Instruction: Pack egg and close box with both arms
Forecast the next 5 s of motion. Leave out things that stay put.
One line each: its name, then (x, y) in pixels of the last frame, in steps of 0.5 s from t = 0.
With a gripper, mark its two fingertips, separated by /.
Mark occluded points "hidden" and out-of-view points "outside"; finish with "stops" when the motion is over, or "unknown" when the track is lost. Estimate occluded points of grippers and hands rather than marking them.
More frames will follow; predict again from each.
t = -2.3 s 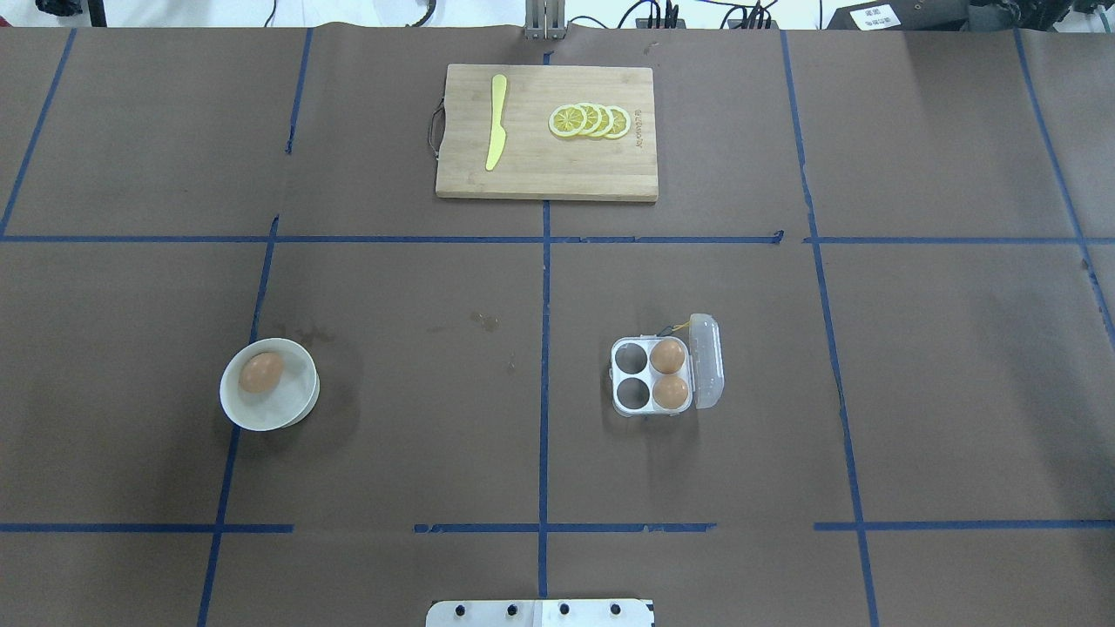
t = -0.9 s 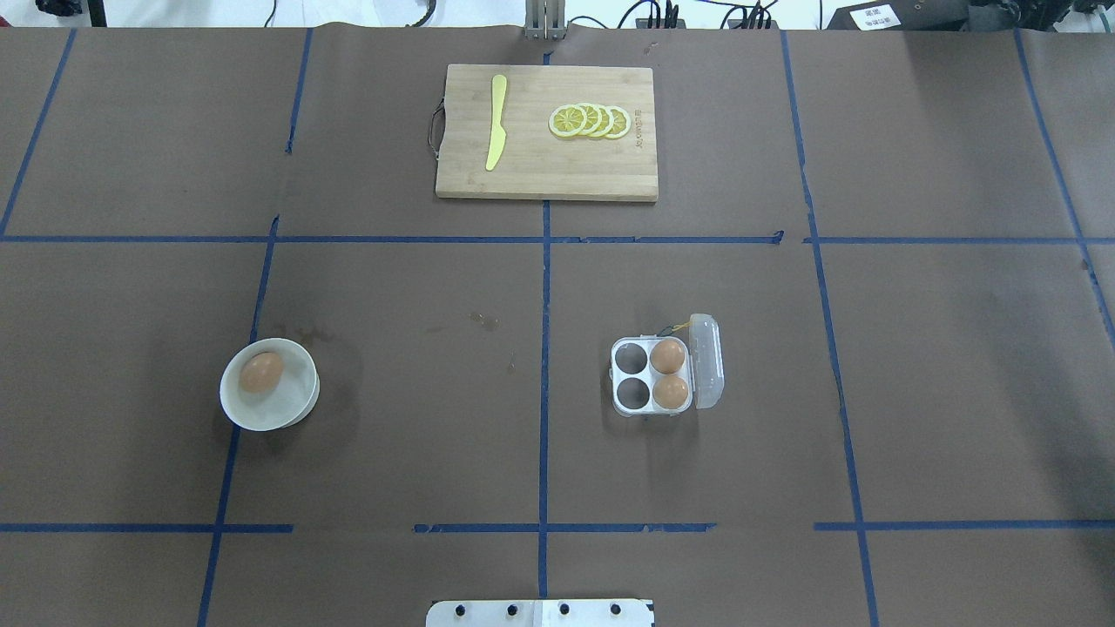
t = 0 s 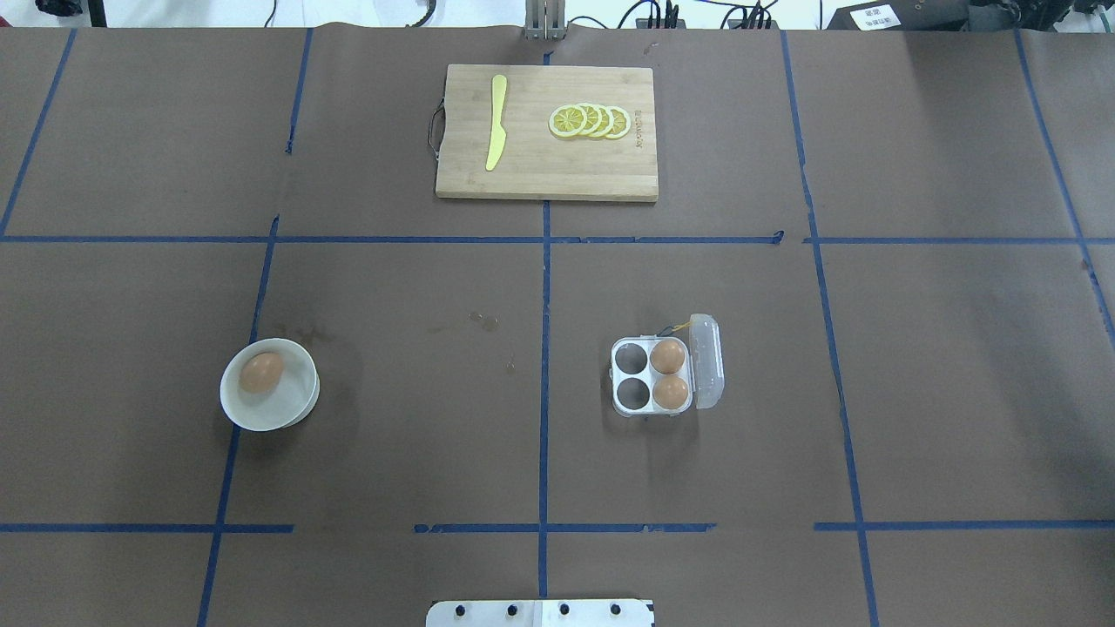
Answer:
brown egg: (261, 371) (261, 371) (261, 371) (261, 371) (261, 371) (261, 371) (264, 370) (274, 370) (282, 370) (291, 371) (294, 370)
robot's left gripper: outside (131, 198)/(175, 230) (225, 283)/(273, 313) (248, 330)/(289, 356) (259, 353)/(295, 378) (254, 360)/(290, 385) (253, 364)/(289, 389) (256, 371)/(291, 396) (261, 370)/(297, 396) stops

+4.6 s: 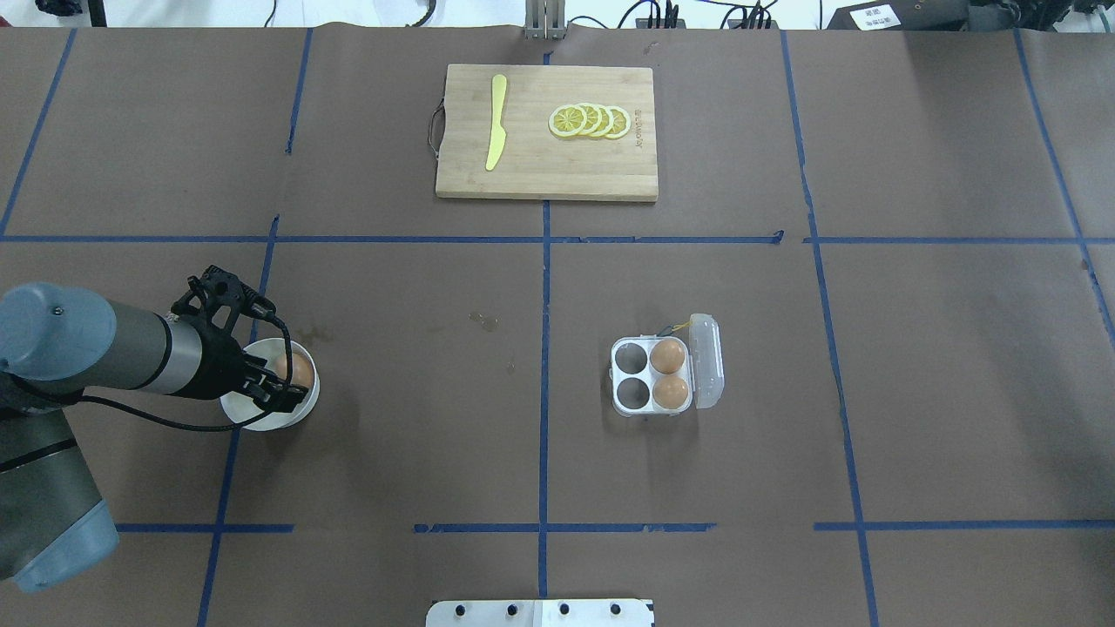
robot's left gripper: (264, 368)/(302, 396) (268, 368)/(306, 395) (275, 367)/(309, 392) (277, 368)/(307, 389) (279, 370)/(304, 388) (275, 367)/(305, 388) (270, 364)/(299, 384) (265, 357)/(301, 381) (260, 343)/(294, 362) stops

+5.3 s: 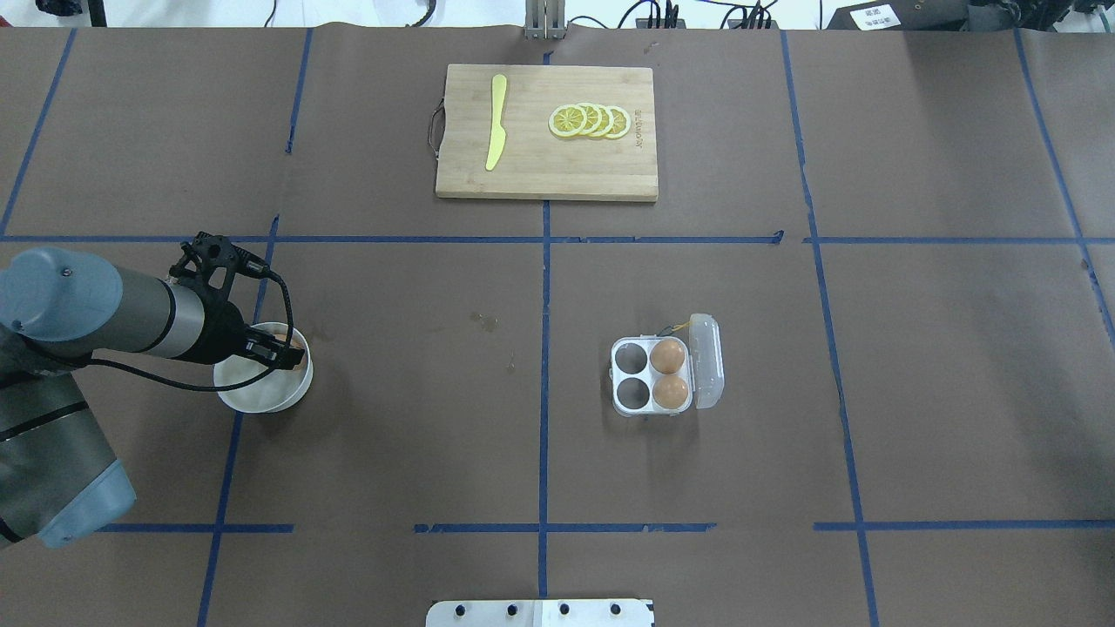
brown egg: (286, 352) (287, 352) (289, 354) (288, 353) (285, 350) (282, 347) (281, 345) (281, 345) (279, 345) (278, 344) (288, 323)
robot's left gripper: (268, 342)/(299, 357) (264, 342)/(293, 357) (265, 342)/(291, 356) (266, 342)/(292, 355) (261, 343)/(294, 360) (258, 342)/(295, 361) (262, 343)/(296, 360) (267, 343)/(298, 359) (264, 342)/(296, 359) (263, 337)/(294, 353) (264, 319)/(295, 336)

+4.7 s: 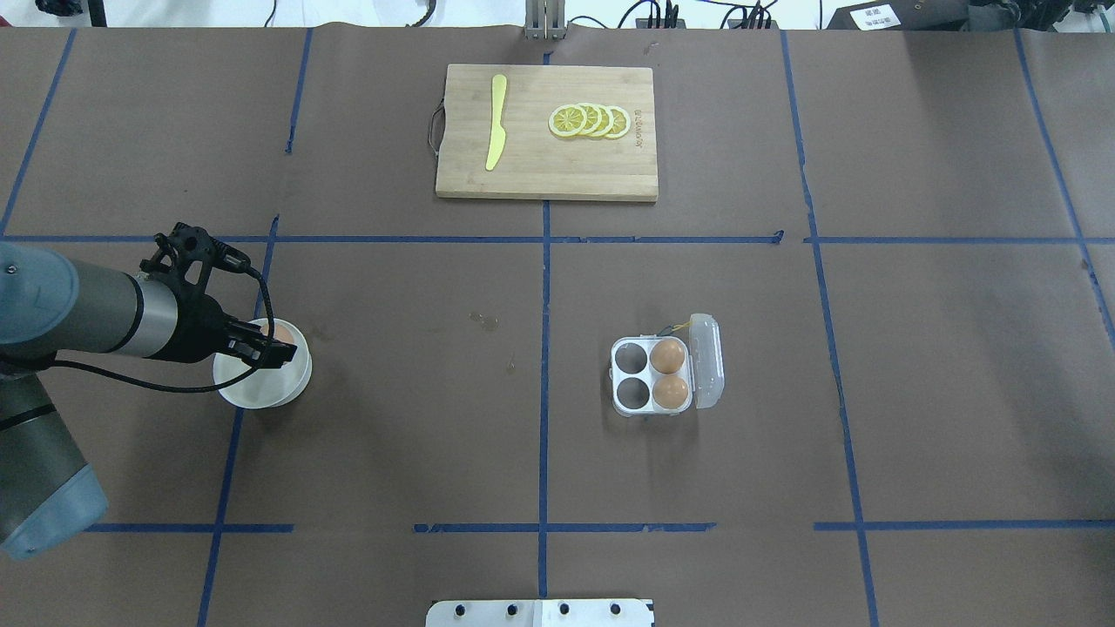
brown egg: (277, 343) (309, 303) (415, 270) (504, 287) (567, 321) (623, 351) (630, 359) (636, 368) (640, 376) (644, 384) (645, 391)
robot's left gripper: (261, 334)/(292, 351) (291, 297)/(322, 314) (400, 258)/(434, 269) (493, 289)/(528, 293) (553, 328)/(589, 323) (600, 354)/(635, 344) (608, 368)/(642, 358) (614, 374)/(649, 365) (619, 384)/(654, 374) (623, 393)/(658, 384) (623, 393)/(658, 384)

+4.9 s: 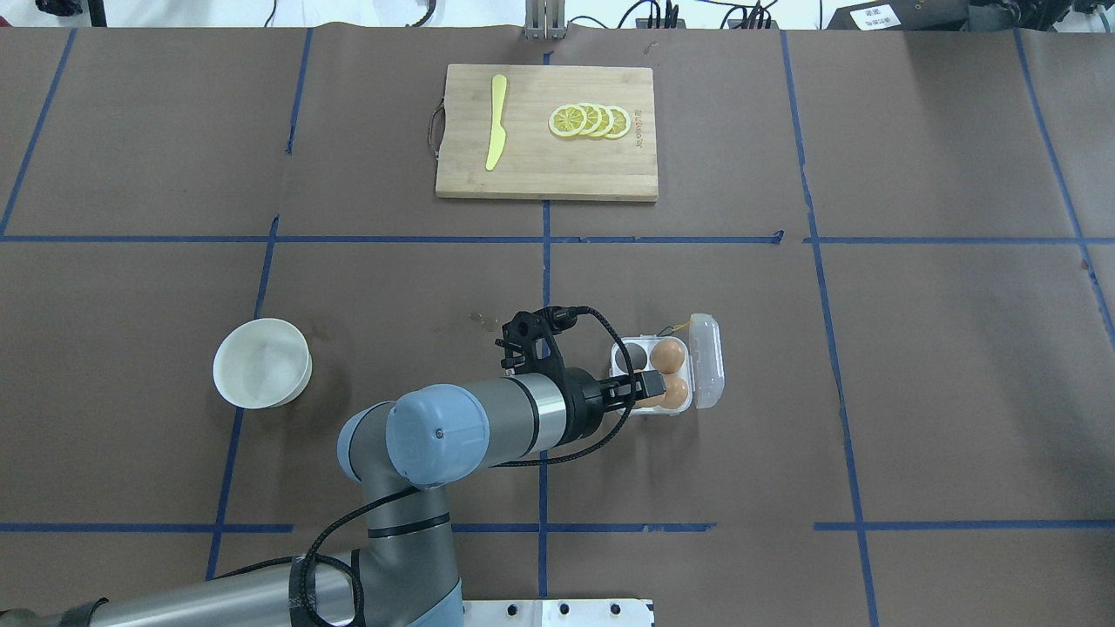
robot's left gripper: (623, 393)/(658, 384) (621, 393)/(659, 384) (619, 394)/(661, 383) (582, 390)/(642, 381) (448, 315)/(508, 320) (237, 212)/(293, 236) outside/(43, 192) outside outside outside outside
robot's right gripper: outside outside outside outside outside (1111, 228)/outside (973, 275)/(1039, 275) (869, 339)/(935, 341) (823, 389)/(890, 389) (705, 389)/(772, 392) (649, 369)/(719, 373)

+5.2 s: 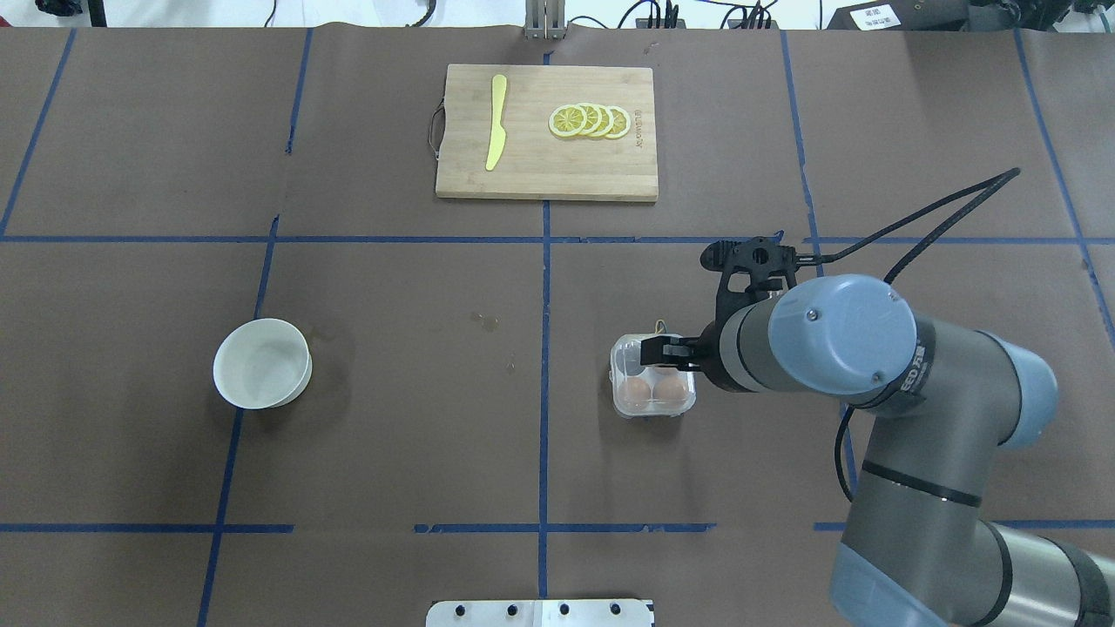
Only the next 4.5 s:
robot's right gripper: (656, 359)/(728, 364) (744, 296)/(816, 293) (942, 253)/(1014, 238) outside outside outside outside outside stops

